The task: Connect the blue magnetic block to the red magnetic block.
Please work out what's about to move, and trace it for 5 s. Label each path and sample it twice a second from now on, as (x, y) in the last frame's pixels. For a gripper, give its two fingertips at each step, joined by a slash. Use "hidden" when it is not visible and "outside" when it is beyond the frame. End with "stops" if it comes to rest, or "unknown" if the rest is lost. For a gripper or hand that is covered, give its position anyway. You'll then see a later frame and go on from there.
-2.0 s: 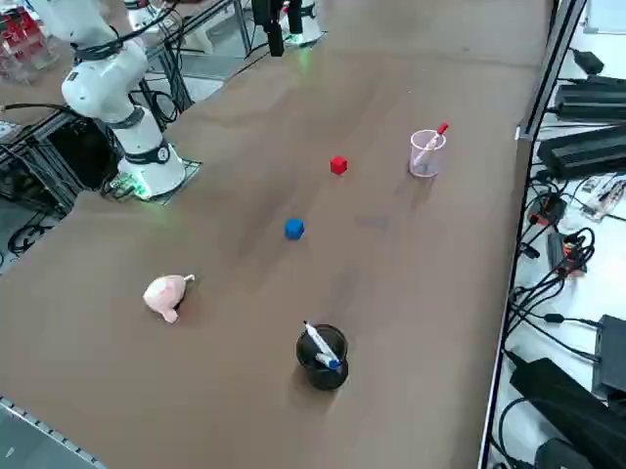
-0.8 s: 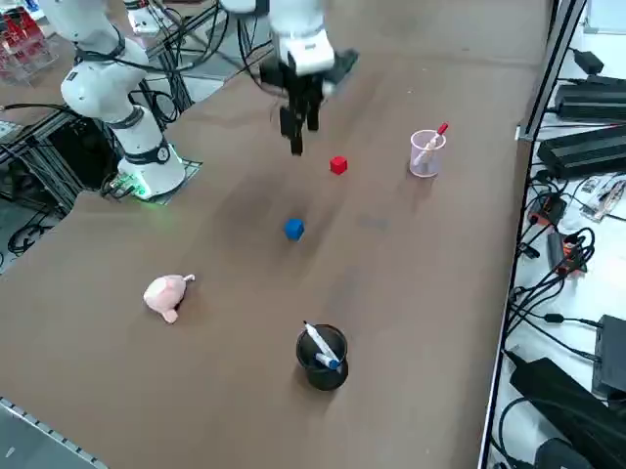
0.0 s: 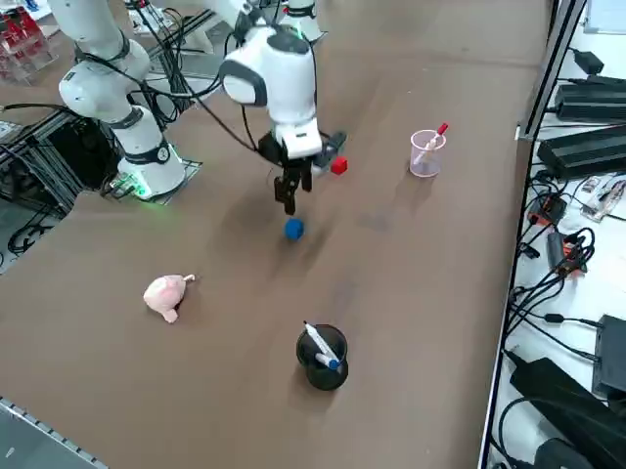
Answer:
gripper: (290, 213)/(308, 190) (286, 230)/(303, 208) (285, 237)/(300, 219) (290, 236)/(298, 225) (297, 230)/(304, 219) (297, 230)/(307, 216) (300, 226)/(314, 205) (327, 176)/(336, 155) (336, 158)/(349, 140) (332, 157)/(347, 142) (326, 160)/(343, 146)

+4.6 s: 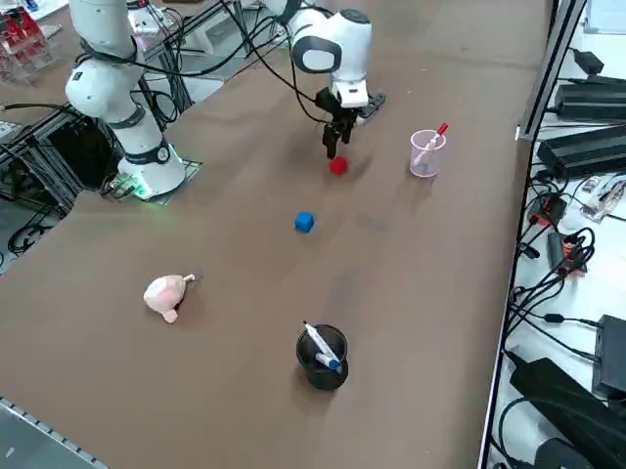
red magnetic block: (338, 165) (338, 165) (338, 165) (338, 165) (338, 165) (338, 165) (338, 165) (338, 164) (338, 163) (330, 178) (321, 194)
gripper: (330, 158)/(346, 143) (324, 159)/(341, 146) (324, 159)/(344, 146) (328, 164)/(347, 151) (326, 170)/(343, 156) (328, 171)/(343, 159) (330, 172)/(342, 163) (332, 170)/(342, 164) (329, 168)/(344, 165) (321, 180)/(337, 182) (315, 196)/(330, 200)

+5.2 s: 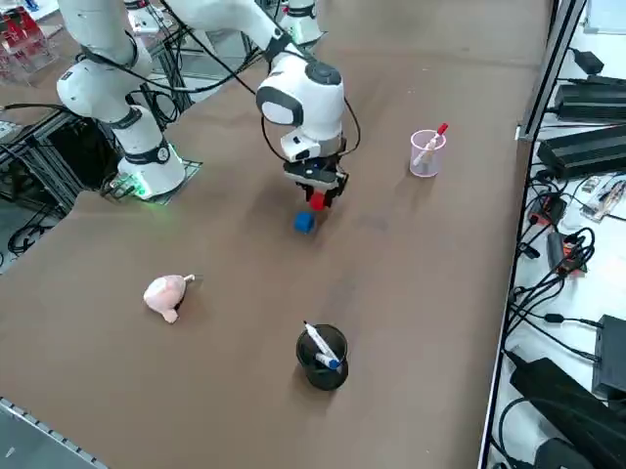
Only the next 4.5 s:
gripper: (311, 201)/(327, 205) (306, 206)/(321, 210) (305, 208)/(320, 212) (303, 210)/(319, 215) (300, 200)/(331, 207) (300, 158)/(336, 158) (307, 118)/(341, 106) (308, 114)/(331, 91) (315, 77)/(333, 56) (279, 67)/(298, 44)

